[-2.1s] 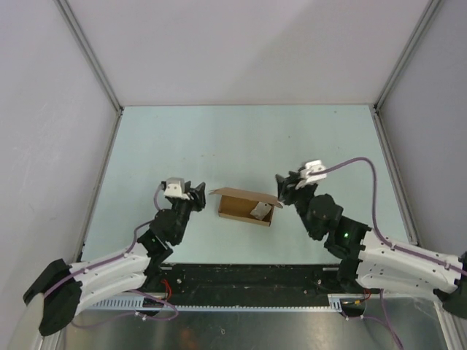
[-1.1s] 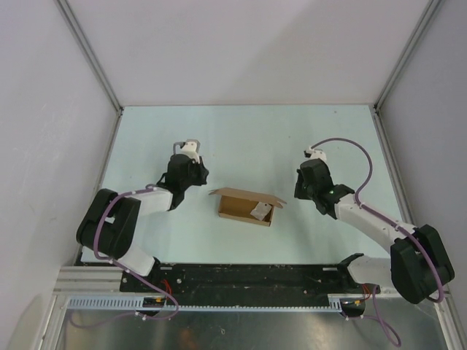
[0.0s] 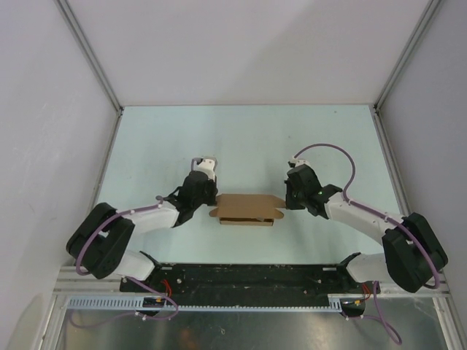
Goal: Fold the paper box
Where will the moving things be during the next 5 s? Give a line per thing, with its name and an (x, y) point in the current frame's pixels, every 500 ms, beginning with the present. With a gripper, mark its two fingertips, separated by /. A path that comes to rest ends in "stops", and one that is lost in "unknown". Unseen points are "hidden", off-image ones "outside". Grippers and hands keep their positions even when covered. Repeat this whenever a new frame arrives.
robot's left gripper: (216, 191)/(216, 191) (204, 192)/(204, 192) (201, 196)/(201, 196) (208, 199)/(208, 199) (215, 199)/(215, 199) (221, 196)/(221, 196) (223, 197)/(223, 197) (224, 197)/(224, 197) (223, 198)/(223, 198) (222, 200)/(222, 200) (213, 195)/(213, 195)
robot's right gripper: (287, 202)/(287, 202) (286, 202)/(286, 202) (287, 202)/(287, 202) (285, 203)/(285, 203) (281, 204)/(281, 204) (278, 204)/(278, 204) (277, 203)/(277, 203) (277, 202)/(278, 202) (275, 202)/(279, 202) (273, 201)/(278, 200) (280, 197)/(285, 196)

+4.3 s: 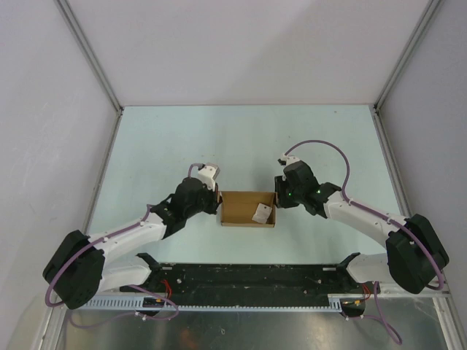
robot's left gripper: (223, 199)/(223, 199) (215, 195)/(215, 195) (201, 194)/(201, 194) (184, 178)/(186, 178) (199, 182)/(203, 183) (205, 181)/(205, 181) (215, 198)/(215, 198) (219, 203)/(219, 203) (217, 208)/(217, 208) (214, 214)/(214, 214) (201, 203)/(202, 203)
robot's right gripper: (274, 201)/(279, 200) (278, 197)/(283, 196) (287, 194)/(292, 194) (300, 175)/(304, 175) (291, 181)/(294, 181) (288, 180)/(288, 180) (277, 189)/(277, 189) (274, 197)/(274, 197) (273, 206)/(273, 206) (275, 206)/(275, 206) (288, 192)/(288, 192)

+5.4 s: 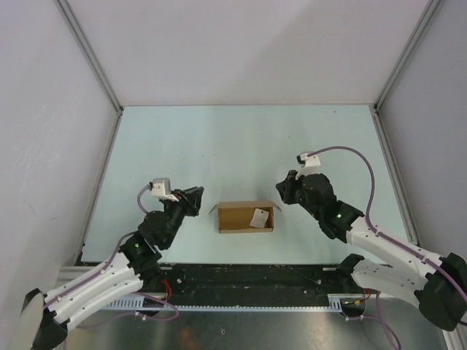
robot's left gripper: (198, 188)/(202, 188) (217, 195)/(219, 195) (222, 202)/(223, 202) (224, 212)/(224, 212) (226, 215)/(226, 215) (227, 208)/(227, 208) (240, 211)/(240, 211) stops
robot's right gripper: (277, 185)/(278, 185) (267, 192)/(268, 192) (263, 201)/(263, 201) (262, 210)/(262, 210) (263, 215)/(263, 215) (267, 213)/(272, 212) (272, 230)/(284, 228) (268, 229)/(283, 227) (266, 229)/(280, 228) (262, 231)/(274, 229) (264, 232)/(272, 230)

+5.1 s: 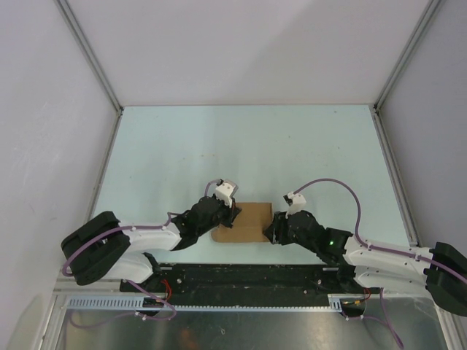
robot's left gripper: (241, 209)/(241, 209) (241, 209)/(241, 209) (242, 208)/(242, 208) (242, 208)/(242, 208) (243, 208)/(243, 208) (238, 208)/(238, 208) (214, 208)/(223, 211) (206, 222)/(218, 223) (210, 232)/(223, 234) (214, 233)/(223, 235) (216, 234)/(223, 235)
robot's right gripper: (264, 232)/(272, 230) (263, 232)/(275, 230) (262, 237)/(275, 234) (261, 236)/(272, 234) (261, 236)/(270, 234) (265, 230)/(277, 227) (267, 217)/(282, 214) (261, 213)/(274, 211) stops

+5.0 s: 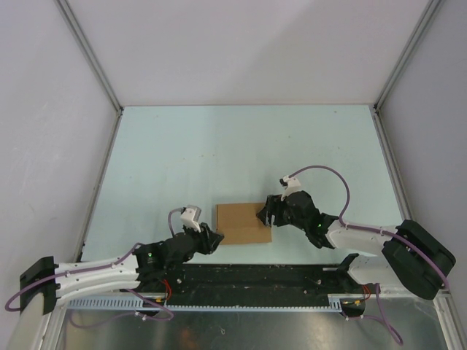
robot's left gripper: (216, 234)/(222, 235) (216, 234)/(225, 237) (216, 238)/(226, 241) (218, 238)/(225, 240) (218, 239)/(227, 242) (217, 240)/(228, 244) (219, 240)/(229, 244) (221, 241)/(229, 244) stops

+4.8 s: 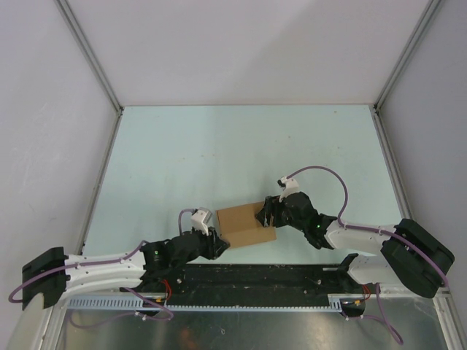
robot's left gripper: (224, 241)/(229, 243) (221, 240)/(231, 244) (217, 239)/(228, 243) (215, 236)/(227, 240) (216, 235)/(229, 240) (219, 235)/(232, 240) (221, 236)/(233, 241) (221, 237)/(234, 242) (217, 237)/(231, 241) (211, 229)/(226, 233) (215, 222)/(229, 225)

